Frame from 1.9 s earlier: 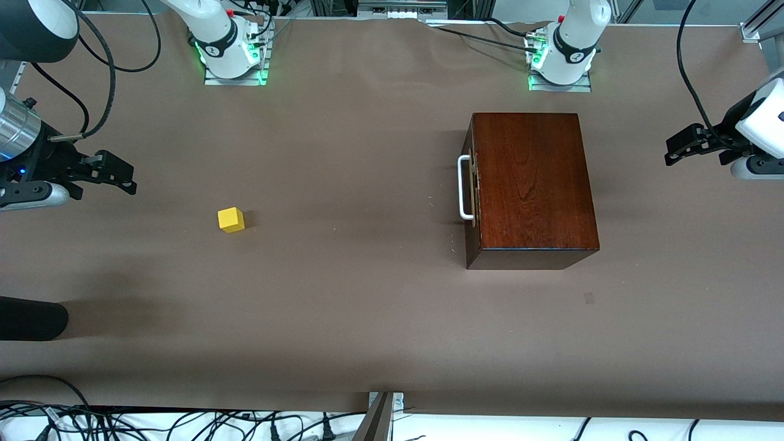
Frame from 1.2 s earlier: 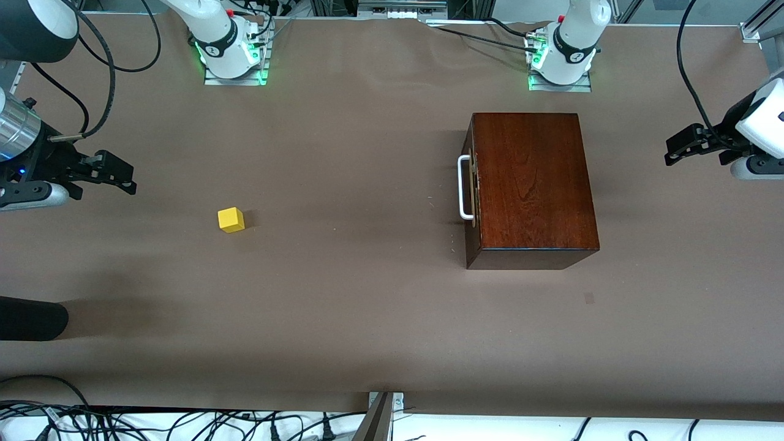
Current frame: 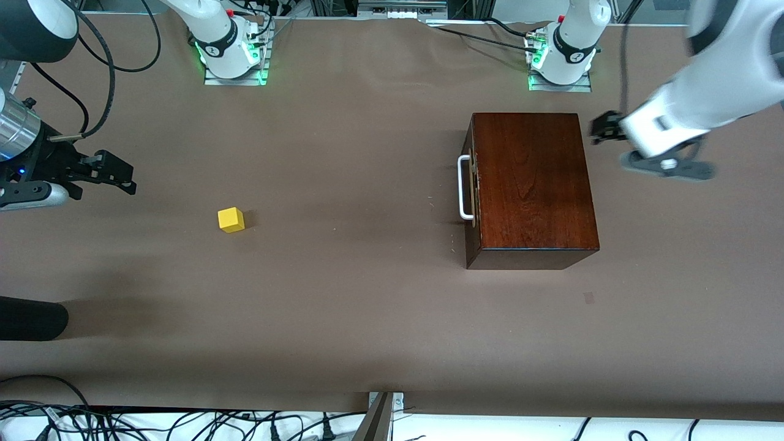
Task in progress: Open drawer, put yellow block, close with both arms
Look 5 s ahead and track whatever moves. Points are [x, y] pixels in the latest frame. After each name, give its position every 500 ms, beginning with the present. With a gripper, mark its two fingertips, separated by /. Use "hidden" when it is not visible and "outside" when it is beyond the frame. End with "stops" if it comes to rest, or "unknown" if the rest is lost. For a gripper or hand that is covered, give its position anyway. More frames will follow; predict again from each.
wooden drawer with white handle: [523, 187] [523, 187] [523, 187] [523, 187] [523, 187] [523, 187] [517, 187] [497, 187] [483, 187] stops
robot's left gripper: [599, 139]/[647, 146] [488, 164]/[529, 172] [437, 177]/[475, 182] [432, 181]/[468, 186] [430, 184]/[464, 187] [429, 186]/[463, 188] [423, 187]/[456, 188] [405, 187]/[438, 188] [387, 185]/[420, 187] [389, 173]/[424, 175] [430, 162]/[473, 163]

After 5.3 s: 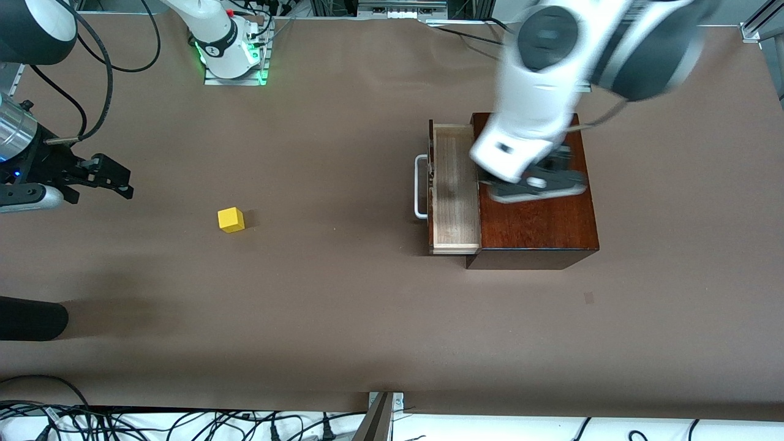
yellow block: [230, 219] [230, 219] [230, 219] [230, 219] [230, 219] [232, 219] [249, 215] [266, 210] [315, 191] [386, 168] [445, 156]
robot's left gripper: [496, 184]/[544, 178] [600, 174]/[652, 172] [667, 164]/[721, 165] [657, 163]/[709, 164] stops
robot's right gripper: [80, 199]/[129, 194] [95, 202]/[142, 196] [139, 209]/[182, 201] [185, 228]/[222, 219] [205, 224]/[237, 217] [212, 224]/[243, 218] [221, 227]/[239, 223] [241, 221]/[260, 214] [304, 205]/[324, 194] [392, 182]/[410, 167] [437, 164]/[449, 147]

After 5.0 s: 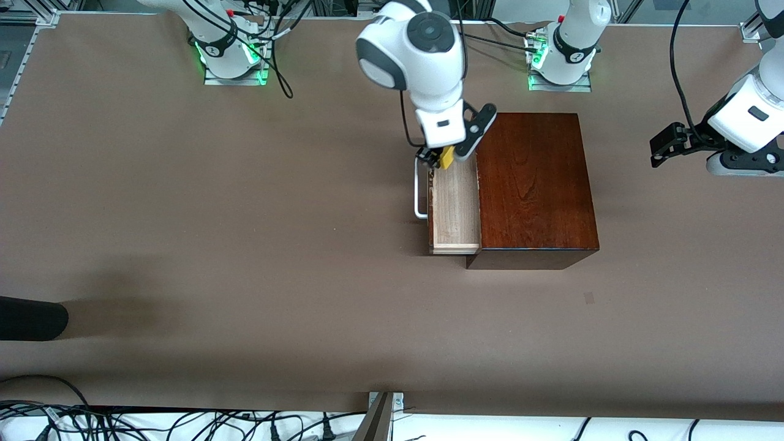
yellow block: [445, 156] [450, 160] [452, 167] [450, 175] stops
robot's left gripper: [655, 162]/[707, 163] [655, 162]/[707, 163] [655, 162]/[707, 163] [655, 162]/[707, 163] [654, 162]/[706, 163] [653, 163]/[705, 165] [621, 144]/[667, 150] [516, 120]/[556, 140] [419, 119]/[451, 147] [386, 135]/[405, 172] [397, 158]/[397, 191]
robot's right gripper: [435, 166]/[448, 149] [446, 162]/[454, 146] [451, 178]/[457, 162] [447, 187]/[452, 171] [446, 192]/[453, 168] [441, 188]/[455, 158] [343, 210]/[377, 178] [209, 231]/[259, 203] [121, 202]/[171, 186] [95, 181]/[144, 172] [89, 183]/[138, 176]

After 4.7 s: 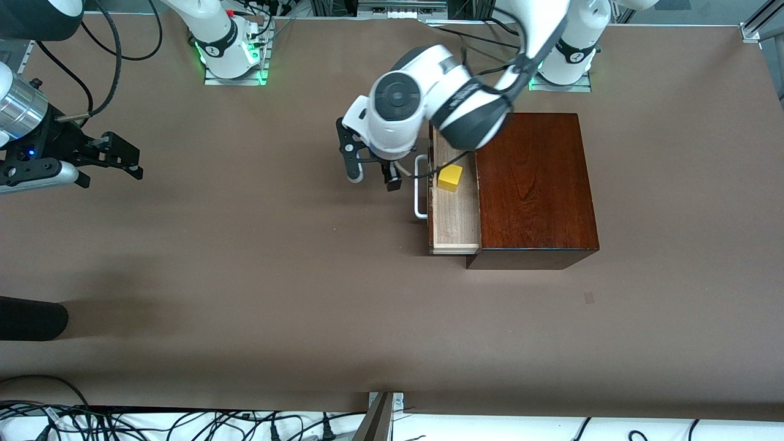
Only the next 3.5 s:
wooden drawer with white handle: [480, 187] [480, 187] [489, 187] [510, 187] [523, 187] stops
robot's left gripper: [382, 145]/[391, 180] [409, 163]/[407, 196] [419, 166]/[417, 199] [449, 174]/[451, 208] [455, 177]/[457, 212] [477, 172]/[488, 211] [551, 188]/[583, 223] [609, 194]/[655, 220]

